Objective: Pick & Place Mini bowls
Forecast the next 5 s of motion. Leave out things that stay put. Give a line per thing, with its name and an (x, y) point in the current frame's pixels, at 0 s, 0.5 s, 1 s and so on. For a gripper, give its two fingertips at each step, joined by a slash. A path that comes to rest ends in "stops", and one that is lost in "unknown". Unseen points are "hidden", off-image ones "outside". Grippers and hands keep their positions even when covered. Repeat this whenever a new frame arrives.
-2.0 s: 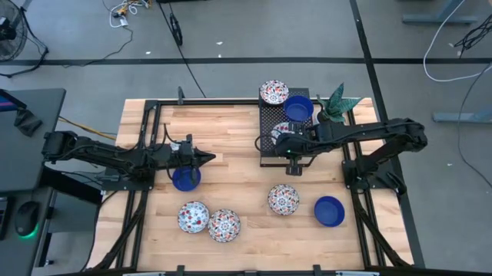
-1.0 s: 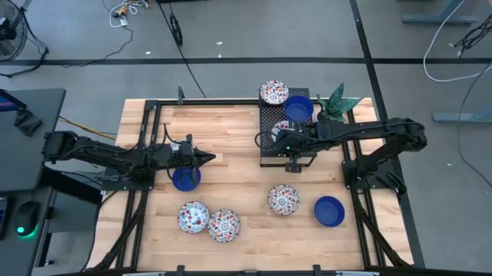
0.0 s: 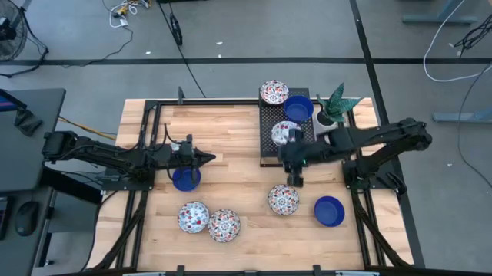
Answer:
blue bowl: (329, 211) (329, 211) (329, 211) (329, 211) (328, 212) (320, 216) (306, 195) (302, 148) (298, 100) (298, 103) (299, 106)
robot's left gripper: (216, 156)/(216, 157) (216, 157)/(216, 157) (216, 152)/(216, 152) (215, 146)/(216, 146) (217, 152)/(217, 152) stops
robot's right gripper: (278, 166)/(279, 157) (301, 220)/(302, 213) (316, 229)/(319, 221) (321, 226)/(323, 219) (324, 225)/(324, 224) (322, 229)/(322, 229) (302, 214)/(302, 214) (290, 139)/(290, 139) (298, 116)/(298, 116) (300, 119)/(300, 119) (301, 120)/(301, 120)

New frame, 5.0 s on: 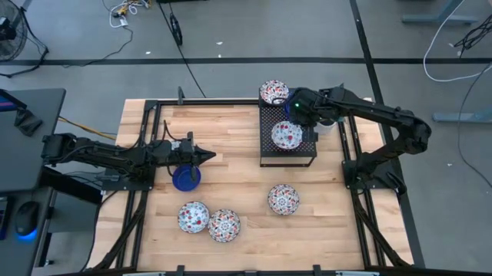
robot's left gripper: (216, 154)/(216, 155) (216, 154)/(216, 155) (216, 154)/(216, 155) (216, 154)/(216, 155) (217, 163)/(217, 163) (224, 174)/(224, 174) (221, 196)/(221, 197) (192, 217)/(191, 226) (190, 227)/(188, 238) (194, 227)/(193, 233) (196, 223)/(196, 233)
robot's right gripper: (301, 120)/(301, 120) (299, 119)/(299, 118) (300, 119)/(300, 116) (294, 118)/(296, 109) (289, 180)/(289, 176) (283, 218)/(283, 217) (281, 212)/(281, 212) (275, 199)/(275, 198) (271, 188)/(271, 187) stops

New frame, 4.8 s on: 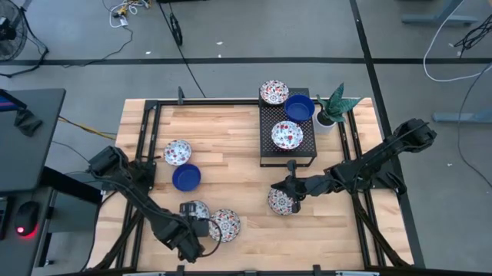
white bowl with red flowers: (194, 216) (194, 216) (194, 216) (193, 215) (193, 214) (202, 200) (222, 176) (269, 147) (283, 129) stops
robot's left gripper: (195, 226)/(195, 233) (195, 225)/(196, 233) (196, 226)/(198, 233) (196, 227)/(198, 233) (195, 227)/(196, 228) (195, 216)/(195, 216) (220, 189)/(220, 189) (259, 158)/(259, 158) (269, 134)/(269, 135) stops
robot's right gripper: (271, 186)/(271, 186) (271, 186)/(271, 186) (272, 186)/(271, 186) (272, 186)/(271, 186) (272, 186)/(271, 186) (272, 187)/(272, 186) (287, 200)/(286, 199) (290, 202)/(290, 201) stops

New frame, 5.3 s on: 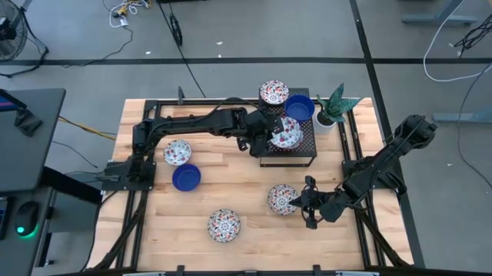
robot's left gripper: (272, 137)/(271, 138) (275, 137)/(271, 139) (276, 139)/(272, 143) (274, 140)/(272, 141) (263, 145)/(262, 146) (229, 165)/(229, 165) (208, 178)/(208, 178) (186, 198)/(186, 200) (185, 187)/(187, 196) (187, 185)/(188, 191) (194, 188)/(194, 189)
robot's right gripper: (290, 204)/(290, 203) (290, 204)/(290, 203) (290, 204)/(290, 203) (290, 204)/(290, 203) (290, 203)/(290, 203) (290, 204)/(290, 203) (286, 199)/(286, 198) (279, 189)/(279, 188) (276, 182)/(276, 182) stops

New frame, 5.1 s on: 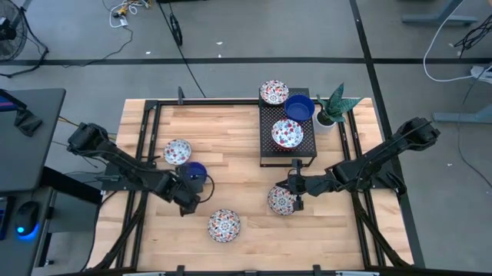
blue bowl: (193, 176) (218, 176) (243, 192) (247, 193) (251, 192) (260, 178) (276, 147) (293, 117) (300, 103) stops
robot's left gripper: (195, 188)/(195, 189) (216, 191)/(216, 191) (234, 205)/(234, 205) (238, 206)/(238, 206) (241, 202)/(241, 203) (246, 197)/(245, 199) (233, 176)/(231, 186) (243, 174)/(242, 183) stops
robot's right gripper: (276, 185)/(276, 184) (273, 188)/(273, 187) (267, 204)/(264, 196) (260, 209)/(255, 199) (261, 205)/(258, 201) (264, 205)/(264, 204) (273, 196)/(272, 196) (294, 126)/(294, 126) (295, 116)/(295, 115) (297, 114)/(297, 113) (296, 115)/(298, 110)

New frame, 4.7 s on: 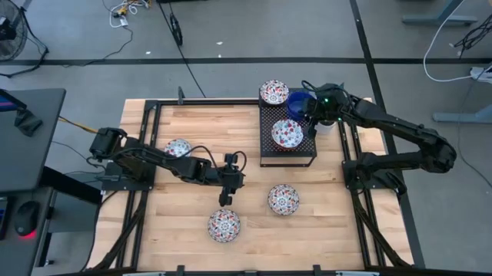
multicolour patterned bowl: (283, 199) (283, 199) (283, 199) (283, 199) (283, 199) (283, 200) (284, 201) (278, 202) (270, 157) (284, 83) (281, 75)
robot's right gripper: (297, 114)/(298, 112) (297, 114)/(300, 107) (296, 145)/(296, 138) (292, 211)/(291, 210) (287, 220)/(286, 213) (287, 217)/(285, 210) (288, 217)/(287, 217) (284, 218)/(284, 218) (273, 175)/(273, 174) (282, 98)/(282, 97) (275, 91)/(275, 91)

